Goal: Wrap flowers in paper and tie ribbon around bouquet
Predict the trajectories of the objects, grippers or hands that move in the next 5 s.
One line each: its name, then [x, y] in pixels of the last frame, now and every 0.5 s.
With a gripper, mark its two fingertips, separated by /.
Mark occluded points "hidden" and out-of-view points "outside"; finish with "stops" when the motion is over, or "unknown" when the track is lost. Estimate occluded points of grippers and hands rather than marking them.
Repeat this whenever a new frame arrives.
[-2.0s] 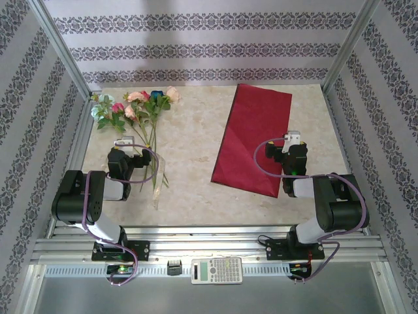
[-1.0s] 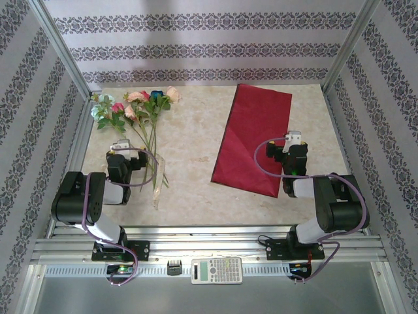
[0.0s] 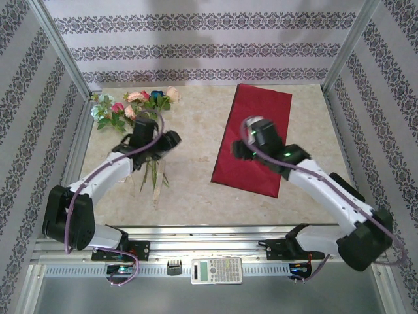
robot's left gripper: [167, 147]/[177, 139] [180, 175]/[186, 169] [179, 174]/[185, 168] [180, 174]/[185, 168] [182, 173]/[187, 167] [181, 176]/[185, 170] [181, 175]/[185, 170] [185, 174]/[188, 169] [228, 173]/[229, 171] [221, 170]/[221, 170] [201, 164]/[201, 164]
robot's right gripper: [237, 145]/[252, 144] [216, 190]/[230, 179] [214, 186]/[222, 180] [218, 173]/[218, 173] [211, 182]/[224, 173] [210, 183]/[223, 174] [214, 179]/[220, 175] [217, 173]/[217, 172] [237, 160]/[237, 160] [273, 161]/[273, 161] [299, 180]/[300, 180]

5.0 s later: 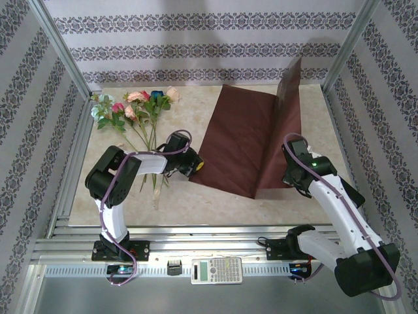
dark red wrapping paper: [250, 139] [251, 140] [248, 141] [244, 141] [241, 143] [240, 146] [244, 153] [249, 158] stops
robot's left gripper: [201, 164]/[201, 164] [188, 158]/[188, 158] [229, 163]/[229, 163] [210, 163]/[210, 163] [199, 158]/[199, 158] [211, 164]/[212, 161] [189, 145]/[193, 139] [151, 139]/[156, 137] [122, 150]/[130, 146] [130, 151]/[136, 147] [133, 144]/[133, 144]
robot's right gripper: [299, 180]/[300, 180] [295, 190]/[303, 196] [276, 164]/[281, 168] [265, 167]/[270, 170] [250, 186]/[256, 189] [250, 162]/[256, 166] [258, 187]/[264, 191] [250, 174]/[255, 178] [245, 166]/[252, 169] stops

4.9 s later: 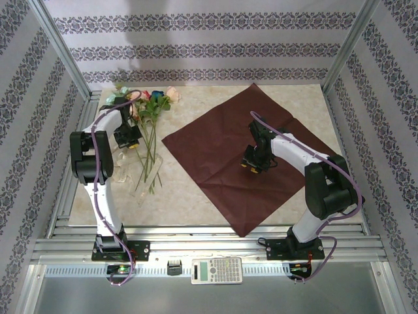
dark red wrapping paper: [249, 158] [249, 158] [249, 158] [249, 158] [249, 158] [240, 161] [232, 164] [229, 163] [226, 162] stops
pale blue flower stem: [129, 132] [123, 114] [159, 77] [249, 114] [251, 130] [247, 134] [244, 138] [241, 136] stops
robot's left gripper: [134, 146]/[134, 146] [125, 134]/[125, 134] [160, 114]/[160, 114] [247, 130]/[248, 130] [241, 131]/[251, 128] [215, 150]/[219, 147] [201, 159]/[204, 156] [196, 155]/[201, 150] [153, 127]/[159, 122] [153, 132]/[160, 127] [151, 127]/[156, 126]
robot's right gripper: [245, 166]/[252, 169] [244, 166]/[251, 170] [253, 162]/[259, 167] [265, 164]/[271, 169] [267, 165]/[273, 171] [265, 166]/[271, 171] [253, 173]/[259, 177] [250, 165]/[257, 169] [243, 156]/[251, 159] [255, 161]/[261, 165] [257, 163]/[263, 167]

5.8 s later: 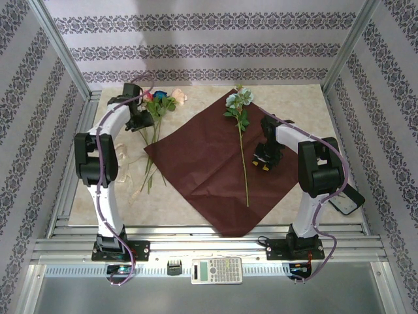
small pink rose: [142, 135] [142, 135] [133, 129] [122, 122] [125, 107] [180, 116] [225, 130] [224, 136] [219, 138] stops
peach double-bloom flower: [144, 132] [144, 132] [144, 132] [143, 132] [144, 132] [144, 132] [144, 132] [144, 132] [144, 132] [143, 131] [133, 120]
robot's left gripper: [140, 128]/[149, 125] [135, 137]/[141, 132] [139, 134]/[139, 134] [122, 122]/[122, 122] [123, 105]/[123, 105] [179, 101]/[179, 101] [232, 122]/[233, 122] [204, 110]/[212, 106] [143, 128]/[149, 126] [142, 135]/[147, 134] [135, 131]/[135, 131]
robot's right gripper: [257, 164]/[263, 168] [256, 164]/[263, 168] [256, 164]/[262, 167] [256, 163]/[262, 166] [256, 163]/[262, 166] [256, 160]/[263, 164] [255, 157]/[262, 161] [254, 156]/[262, 161] [247, 157]/[256, 161] stops

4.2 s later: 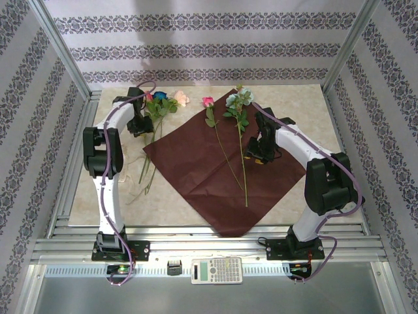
peach double-bloom flower: [144, 132] [143, 131] [126, 113] [130, 97] [220, 120] [224, 128] stops
robot's left gripper: [142, 135]/[148, 133] [142, 134]/[143, 134] [126, 120]/[126, 120] [130, 109]/[130, 109] [220, 116]/[220, 116] [215, 118]/[223, 114] [155, 116]/[159, 116] [138, 152]/[142, 152] [136, 165]/[141, 165] [136, 169]/[140, 169] [139, 169]/[139, 169]
robot's right gripper: [248, 157]/[256, 161] [248, 157]/[257, 160] [247, 153]/[256, 157] [246, 155]/[254, 158] [252, 156]/[260, 160] [257, 161]/[265, 165] [255, 159]/[263, 163] [251, 157]/[259, 161] stops

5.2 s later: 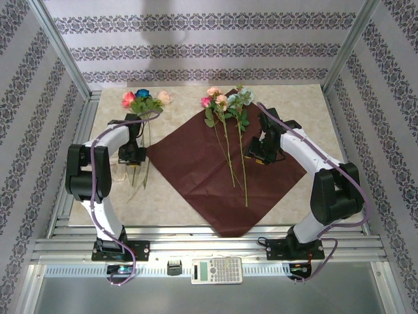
cream rose: [144, 132] [140, 96] [198, 99] [226, 118] [230, 120] [228, 126] stops
coral red rose: [141, 133] [141, 133] [141, 133] [141, 133] [141, 133] [141, 133] [141, 133] [141, 133] [132, 121] [120, 106] [108, 92]
robot's left gripper: [135, 165]/[135, 165] [136, 140]/[136, 140] [209, 141]/[209, 141] [239, 152]/[239, 152] [241, 154]/[242, 154] [199, 136]/[207, 131] [138, 137]/[146, 135] [136, 137]/[143, 135] [139, 136]/[139, 136] [121, 118]/[121, 118] [114, 106]/[114, 106]
robot's right gripper: [248, 157]/[256, 161] [247, 157]/[256, 161] [251, 155]/[260, 160] [257, 158]/[265, 163] [257, 158]/[265, 163] [256, 158]/[264, 163] [250, 155]/[258, 160] stops

